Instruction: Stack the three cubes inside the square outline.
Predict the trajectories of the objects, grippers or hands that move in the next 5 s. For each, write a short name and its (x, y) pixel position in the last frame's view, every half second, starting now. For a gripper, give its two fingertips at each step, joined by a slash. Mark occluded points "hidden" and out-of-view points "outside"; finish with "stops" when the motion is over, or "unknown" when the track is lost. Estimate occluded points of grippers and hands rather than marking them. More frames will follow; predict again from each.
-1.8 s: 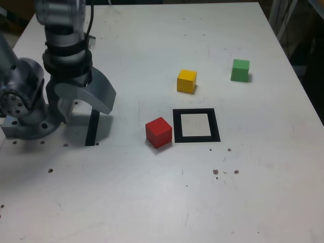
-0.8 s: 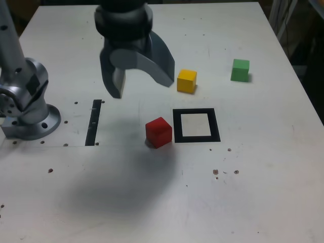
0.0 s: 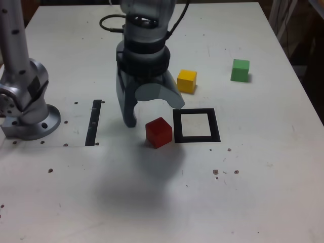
red cube: (159, 133) (159, 133) (160, 133) (168, 134) (173, 134) (173, 134) (173, 134) (173, 134) (173, 135) (174, 134) (179, 126)
gripper: (175, 113)/(132, 118) (181, 134)/(141, 139) (164, 139)/(147, 141) (158, 139)/(151, 139) (183, 128)/(176, 128) (197, 105)/(149, 97) (198, 121)/(149, 114) (200, 143)/(155, 135) (182, 145)/(154, 140) (180, 144)/(165, 142) (181, 136)/(170, 134)

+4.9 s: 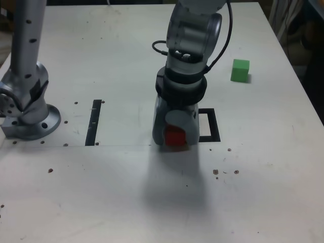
red cube: (175, 133) (190, 106) (192, 115) (194, 120) stops
yellow cube: hidden hidden hidden hidden (187, 82) (187, 82) (187, 82) (187, 82) (188, 82) (188, 85) (187, 90)
gripper: (179, 140)/(167, 138) (196, 113)/(184, 113) (194, 124)/(183, 123) (209, 130)/(185, 127) (221, 104)/(176, 98) (201, 64)/(161, 58) (203, 81)/(168, 71) (199, 88)/(176, 81) (199, 88)/(182, 82) (192, 89)/(182, 85) (189, 69)/(178, 66)

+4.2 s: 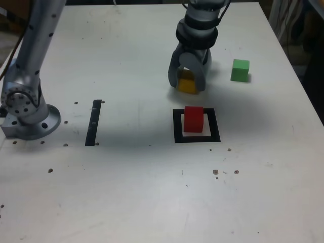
yellow cube: (188, 82) (187, 87) (187, 92) (186, 98) (189, 102) (192, 106) stops
gripper: (197, 91)/(182, 86) (187, 79)/(177, 75) (189, 82)/(178, 80) (191, 105)/(179, 102) (194, 111)/(182, 108) (203, 115)/(184, 110) (224, 117)/(182, 106) (234, 71)/(189, 60) (255, 73)/(218, 59) (258, 74)/(223, 63) (251, 79)/(229, 72)

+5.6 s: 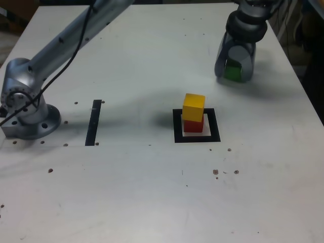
green cube: (233, 70) (235, 69) (218, 67) (200, 65) (190, 79) (191, 90) (193, 92) (197, 95) stops
gripper: (238, 77)/(227, 74) (239, 71)/(232, 68) (237, 52)/(230, 50) (205, 62)/(196, 60) (193, 82)/(184, 79) (195, 91)/(186, 89) (209, 99)/(187, 92) (233, 101)/(186, 86) (184, 75)/(135, 61) (139, 93)/(93, 83) (100, 113)/(56, 101)

